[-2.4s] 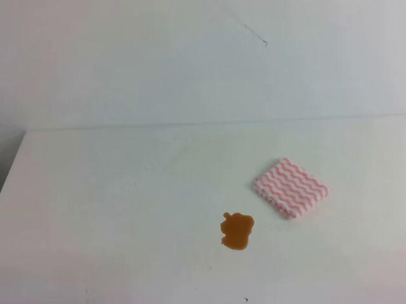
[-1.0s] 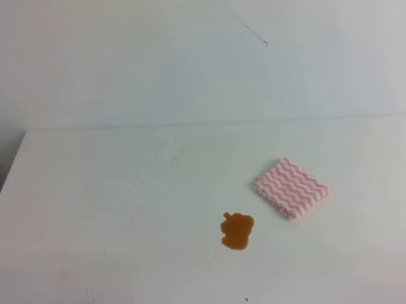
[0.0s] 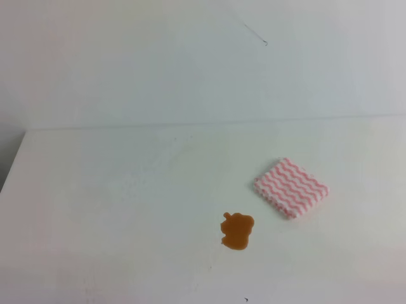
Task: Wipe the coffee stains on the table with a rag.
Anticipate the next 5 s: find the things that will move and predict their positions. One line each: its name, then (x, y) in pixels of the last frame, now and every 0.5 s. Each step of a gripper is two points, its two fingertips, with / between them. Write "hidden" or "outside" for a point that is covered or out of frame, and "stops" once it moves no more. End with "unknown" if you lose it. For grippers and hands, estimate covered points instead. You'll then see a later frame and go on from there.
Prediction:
pink and white striped rag: (292, 188) (292, 188) (292, 188) (292, 188) (292, 188) (292, 188) (292, 188) (292, 187) (249, 215) (220, 247) (283, 235)
robot's right gripper: outside outside outside outside outside (377, 174)/(395, 165) (289, 174)/(315, 151) (287, 187)/(303, 171) (256, 204)/(258, 201) (219, 247)/(221, 244) (301, 228)/(303, 225)

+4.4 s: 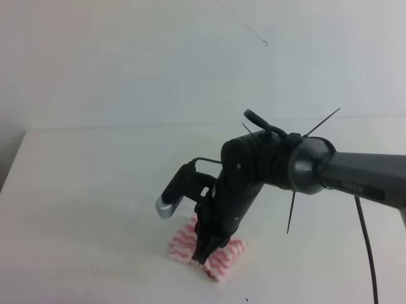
pink and white striped rag: (207, 249) (271, 237) (268, 256) (205, 277) (257, 231) (353, 230) (259, 279) (189, 268) (255, 217) (201, 267) (244, 270)
robot's right gripper: (215, 241)/(217, 238) (289, 230)/(291, 227) (261, 258)/(263, 255) (179, 295)/(180, 291) (255, 222)/(257, 220) (359, 216)/(361, 215) (262, 267)/(264, 265) (171, 276)/(172, 274) (250, 208)/(251, 206) (208, 253)/(209, 252) (226, 268)/(228, 266)

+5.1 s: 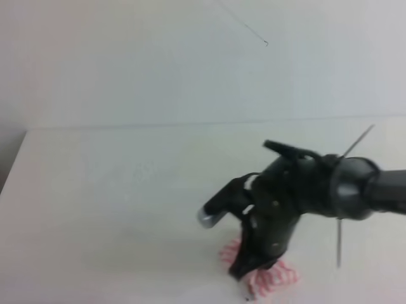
pink and white striped rag: (259, 267) (318, 205) (311, 214) (305, 222) (302, 225) stops
robot's right gripper: (254, 253)/(256, 251) (323, 196)/(325, 195) (293, 203)/(322, 191) (340, 108)/(354, 100) outside outside outside outside outside stops

